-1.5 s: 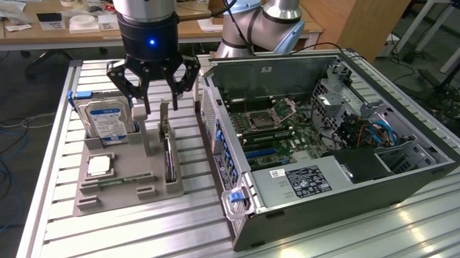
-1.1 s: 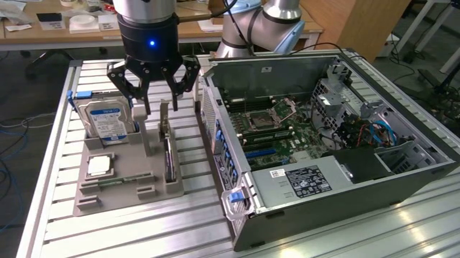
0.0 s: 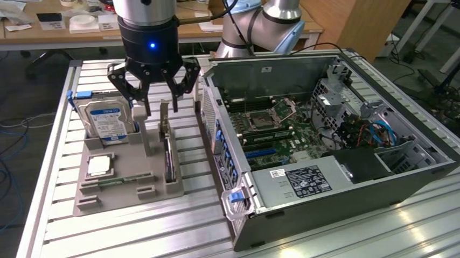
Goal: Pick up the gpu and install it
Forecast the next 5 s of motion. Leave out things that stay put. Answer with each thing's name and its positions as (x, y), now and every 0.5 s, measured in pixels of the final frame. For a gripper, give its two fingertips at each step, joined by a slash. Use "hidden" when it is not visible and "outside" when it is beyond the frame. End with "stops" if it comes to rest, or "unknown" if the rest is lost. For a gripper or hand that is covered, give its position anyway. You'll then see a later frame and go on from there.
gripper: (174, 110)/(150, 113) (174, 110)/(150, 113) (174, 111)/(150, 114) (174, 111)/(150, 115) (174, 112)/(150, 115) (174, 113)/(150, 117) (174, 118)/(150, 122) (175, 124)/(151, 128) (176, 128)/(152, 131) (176, 131)/(153, 135) (177, 134)/(155, 138)

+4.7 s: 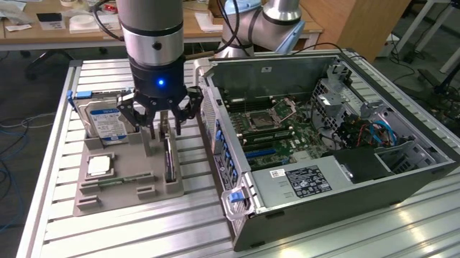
gripper: (177, 132)/(154, 136) (178, 135)/(155, 139) (178, 136)/(156, 140) (178, 138)/(156, 142) (178, 141)/(156, 144) (178, 143)/(156, 146) (178, 144)/(156, 148) (177, 146)/(156, 150) (178, 148)/(156, 152) stops

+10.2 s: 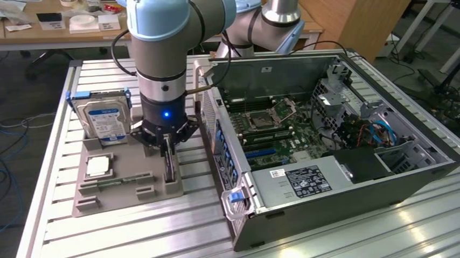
graphics card: (167, 150) (167, 149) (167, 147) (167, 143) (167, 141) (166, 139) (166, 137) (166, 136) (165, 134) stops
gripper: (171, 153)/(163, 154) (171, 153)/(163, 154) (170, 150)/(162, 151) (170, 145)/(161, 146) (169, 139)/(161, 140) (169, 138)/(160, 139) (169, 138)/(160, 139) (169, 138)/(160, 139) (169, 136)/(160, 137) stops

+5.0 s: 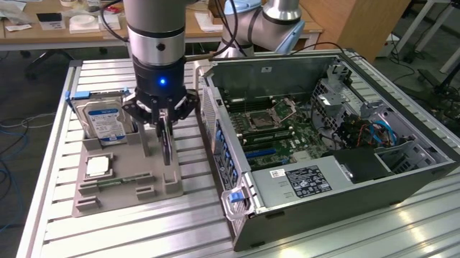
graphics card: (165, 131) (165, 130) (165, 129) (165, 128) (165, 126) (164, 125) (164, 124) stops
gripper: (168, 133)/(160, 134) (168, 131)/(159, 132) (168, 130)/(159, 131) (168, 129)/(159, 130) (168, 128)/(159, 129) (168, 127)/(159, 128) (168, 126)/(158, 127) stops

